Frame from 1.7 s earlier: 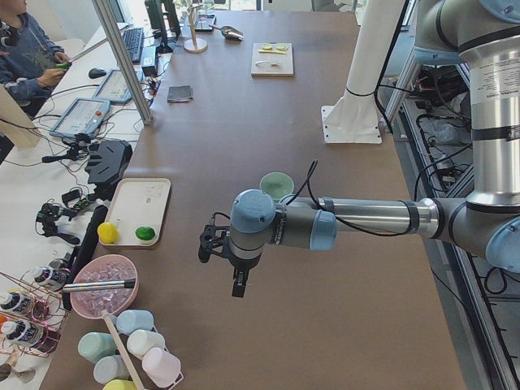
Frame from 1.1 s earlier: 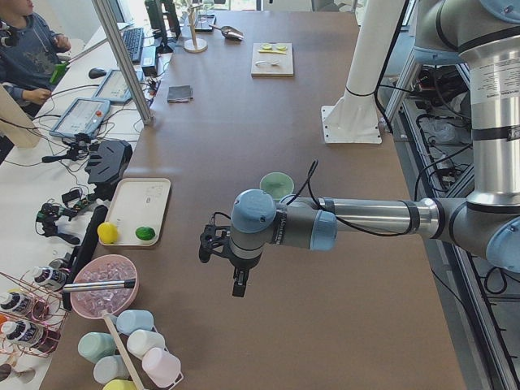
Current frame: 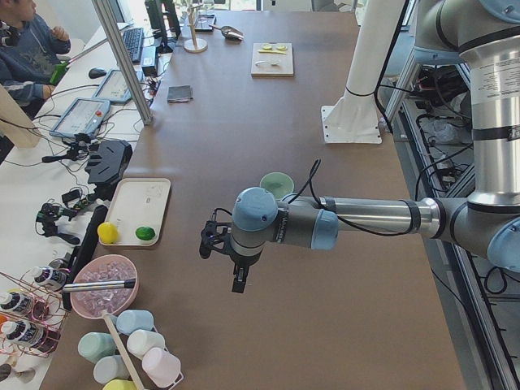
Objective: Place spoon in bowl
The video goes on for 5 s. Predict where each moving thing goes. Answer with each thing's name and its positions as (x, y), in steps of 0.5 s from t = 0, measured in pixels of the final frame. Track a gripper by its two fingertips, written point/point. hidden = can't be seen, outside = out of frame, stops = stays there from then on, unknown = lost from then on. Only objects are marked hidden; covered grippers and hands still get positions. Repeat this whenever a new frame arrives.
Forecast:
green bowl: (276, 187) (276, 187) (276, 187) (276, 187) (276, 187) (276, 184) (276, 178) (275, 172) (267, 144) (257, 114) (256, 112)
left gripper: (237, 292)/(239, 287) (237, 278)/(238, 272) (241, 253)/(242, 247) (254, 210)/(254, 205) (264, 206)/(265, 201) (271, 201)/(271, 196) (273, 195)/(273, 191) (274, 188)/(275, 186) (267, 158)/(267, 155) (259, 125)/(259, 123) (257, 123)/(257, 121)
right gripper: outside outside outside (268, 10)/(268, 8) (266, 13)/(266, 11) (265, 15)/(265, 12) (264, 16)/(264, 13) (263, 16)/(263, 14) (262, 28)/(262, 26) (262, 42)/(262, 39) (262, 49)/(262, 46)

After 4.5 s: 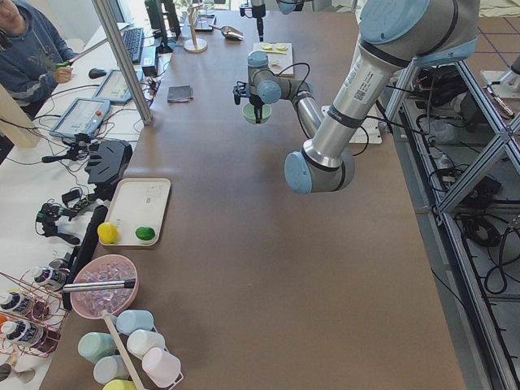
white spoon: (267, 63) (267, 63) (267, 63) (267, 63) (267, 63) (267, 63) (263, 66) (256, 70) (253, 87) (252, 104) (251, 110)
left gripper: (258, 124)/(258, 121) (257, 123)/(257, 121) (257, 123)/(257, 120) (258, 123)/(258, 120) (258, 123)/(259, 121) (258, 125)/(259, 122) (252, 134)/(253, 131) (241, 148)/(244, 146) (235, 161)/(235, 158) (229, 174)/(226, 170) (224, 179)/(220, 175)
right gripper: (262, 42)/(262, 40) (262, 49)/(262, 47) (262, 54)/(262, 52) (263, 57)/(263, 55) (263, 60)/(263, 58) (264, 62)/(264, 61) (260, 66)/(260, 64) (255, 70)/(255, 68) (252, 85)/(252, 84) (249, 102)/(250, 101) (246, 100)/(247, 98)

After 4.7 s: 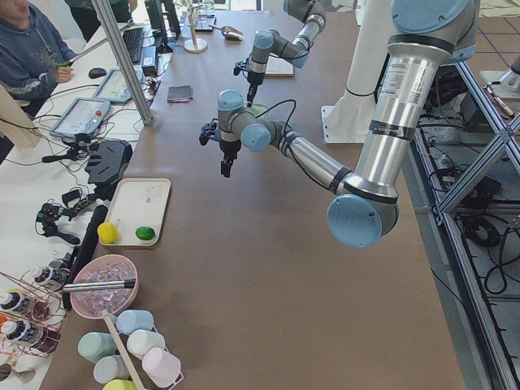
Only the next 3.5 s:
left gripper: (227, 178)/(223, 174) (223, 180)/(219, 176) (219, 183)/(215, 179) (223, 215)/(219, 211) (228, 248)/(224, 243) (232, 274)/(229, 269) stops
right gripper: (249, 108)/(249, 106) (245, 95)/(246, 93) (242, 83)/(243, 80) outside outside outside outside outside

